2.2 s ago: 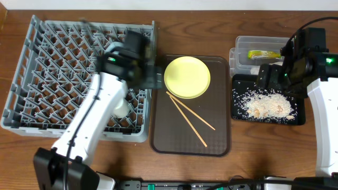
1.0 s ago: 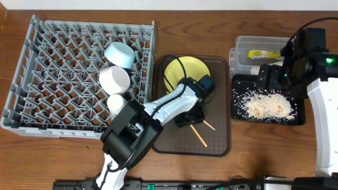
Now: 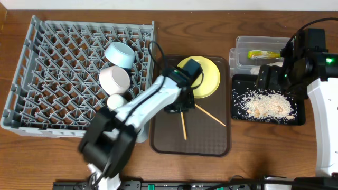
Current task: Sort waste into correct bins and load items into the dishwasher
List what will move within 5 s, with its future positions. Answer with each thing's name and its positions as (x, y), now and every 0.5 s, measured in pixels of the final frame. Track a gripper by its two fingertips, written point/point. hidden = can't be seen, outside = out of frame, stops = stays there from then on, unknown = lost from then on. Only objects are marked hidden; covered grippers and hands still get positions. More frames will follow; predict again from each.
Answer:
wooden chopstick: (181, 107) (155, 84) (145, 75) (140, 73) stops
wooden chopstick: (200, 108) (200, 108) (200, 108) (200, 108) (200, 108) (200, 108) (200, 108) (200, 108) (200, 108) (200, 108) (189, 100)
robot's left gripper: (182, 109)/(183, 109) (154, 83)/(156, 83) (138, 70)/(139, 70) (138, 70)/(145, 72) (144, 71)/(160, 72) (181, 92)/(200, 88) (193, 107)/(211, 101) (187, 110)/(204, 104) (189, 112)/(206, 105) (191, 115)/(208, 109) (190, 114)/(191, 114)

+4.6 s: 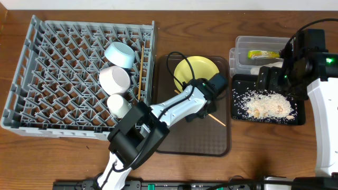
wooden chopstick: (200, 108) (186, 98) (172, 87) (154, 76) (140, 72) (143, 77) (143, 77) (143, 77) (143, 77) hidden hidden
yellow plate: (197, 77) (197, 77) (197, 77) (197, 77) (197, 77) (197, 77) (197, 77) (192, 80) (181, 80) (175, 67) (162, 53)
robot's left gripper: (190, 116)/(207, 109) (188, 113)/(189, 113) (179, 96)/(180, 96) (144, 68)/(145, 68) (140, 69)/(143, 70) (152, 61)/(171, 67) (196, 78)/(209, 93) (198, 96)/(205, 105) (200, 101)/(201, 102) (206, 82)/(206, 82) (175, 48)/(176, 48)

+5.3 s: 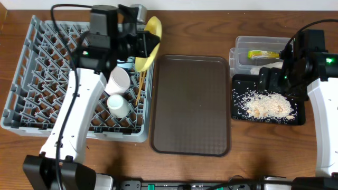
yellow plate: (148, 44) (149, 50) (146, 55) stops
robot's left gripper: (158, 38)/(158, 38) (156, 40)/(157, 40) (145, 44)/(153, 41) (125, 51)/(143, 49) (102, 92)/(125, 90) (97, 99)/(121, 96) (87, 116)/(117, 115) (87, 116)/(117, 115) (88, 118)/(117, 116) stops
robot's right gripper: (258, 86)/(287, 93) (258, 86)/(287, 93) (258, 86)/(287, 93) (251, 68)/(279, 74) (248, 72)/(276, 76) (253, 88)/(283, 93) (265, 110)/(297, 116) (264, 114)/(297, 120) (265, 103)/(297, 108) (258, 102)/(288, 105) (252, 107)/(281, 108)

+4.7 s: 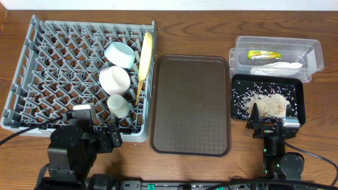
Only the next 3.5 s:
robot's left gripper: (88, 120)/(118, 118) (88, 120)/(118, 118) (88, 120)/(118, 118) (87, 121)/(117, 118) (96, 112)/(122, 110) (94, 109)/(119, 106) stops

